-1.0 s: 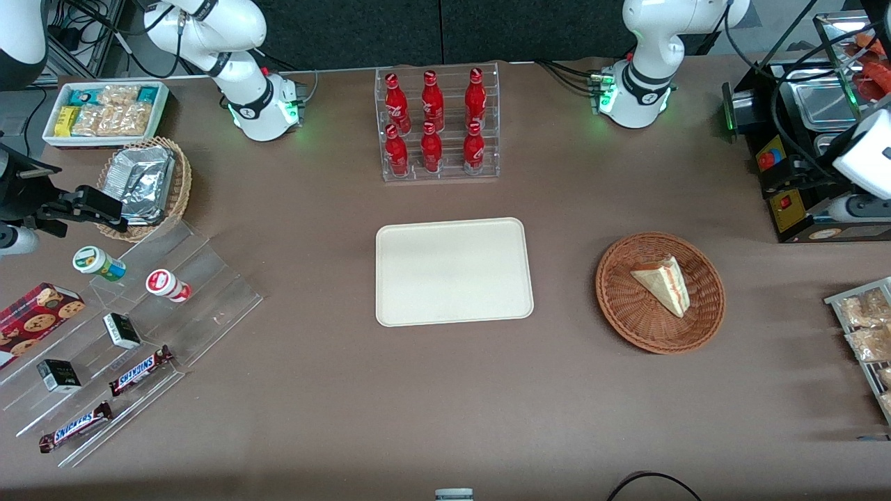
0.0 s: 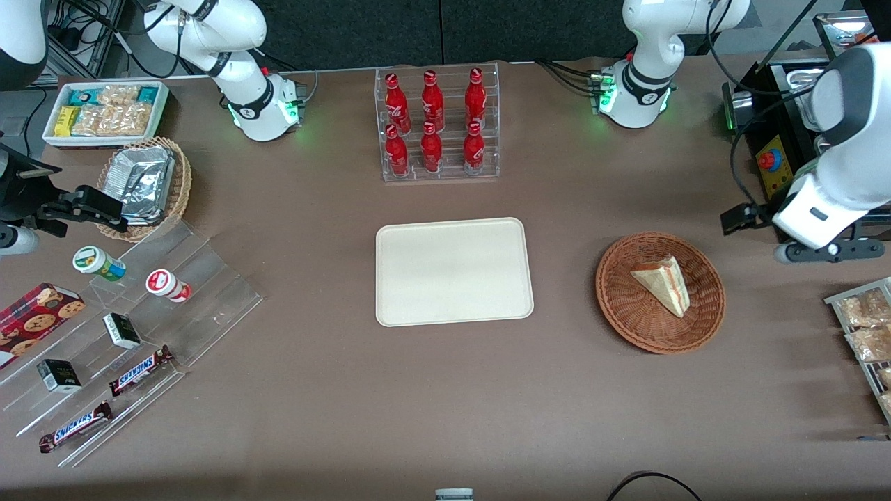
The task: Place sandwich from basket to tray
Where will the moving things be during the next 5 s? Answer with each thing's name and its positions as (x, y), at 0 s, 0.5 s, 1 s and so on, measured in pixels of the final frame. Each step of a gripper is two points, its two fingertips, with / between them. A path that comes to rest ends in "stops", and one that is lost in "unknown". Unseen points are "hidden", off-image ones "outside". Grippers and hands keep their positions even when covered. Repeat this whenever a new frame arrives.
triangular sandwich: (665, 284) (665, 284) (665, 284) (665, 284) (666, 284) (666, 283) (666, 282) (643, 279) (560, 271) (513, 271) (468, 271)
gripper: (727, 229)/(779, 226) (686, 260)/(728, 248) (672, 275)/(707, 254) (664, 276)/(696, 254) (659, 284)/(687, 261) (654, 283)/(677, 263) (664, 273)/(673, 265) (643, 262)/(650, 260) (549, 238)/(556, 237) (492, 241)/(499, 240) (466, 252)/(472, 252)

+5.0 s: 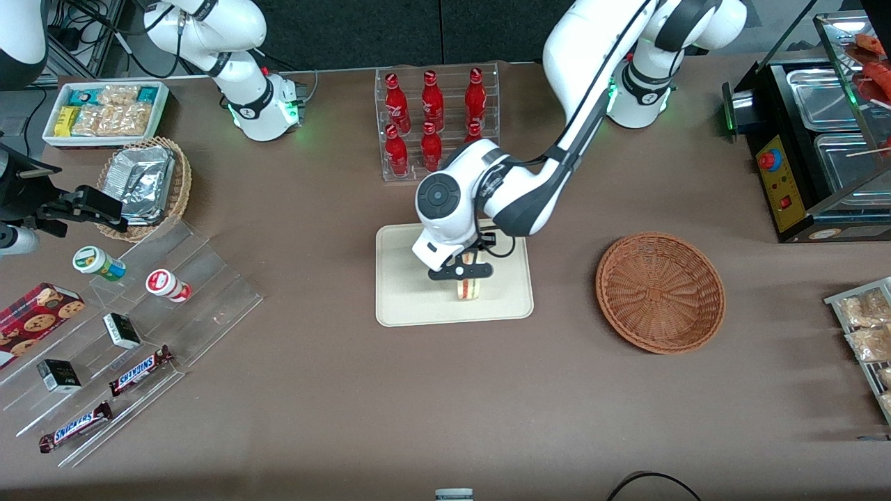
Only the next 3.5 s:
gripper: (467, 252)/(474, 251) (453, 255)/(459, 255) (448, 255)/(461, 254) (434, 258)/(470, 254) (452, 280)/(492, 273) (513, 302)/(555, 293) (593, 293)/(639, 289) (654, 245)/(704, 245)

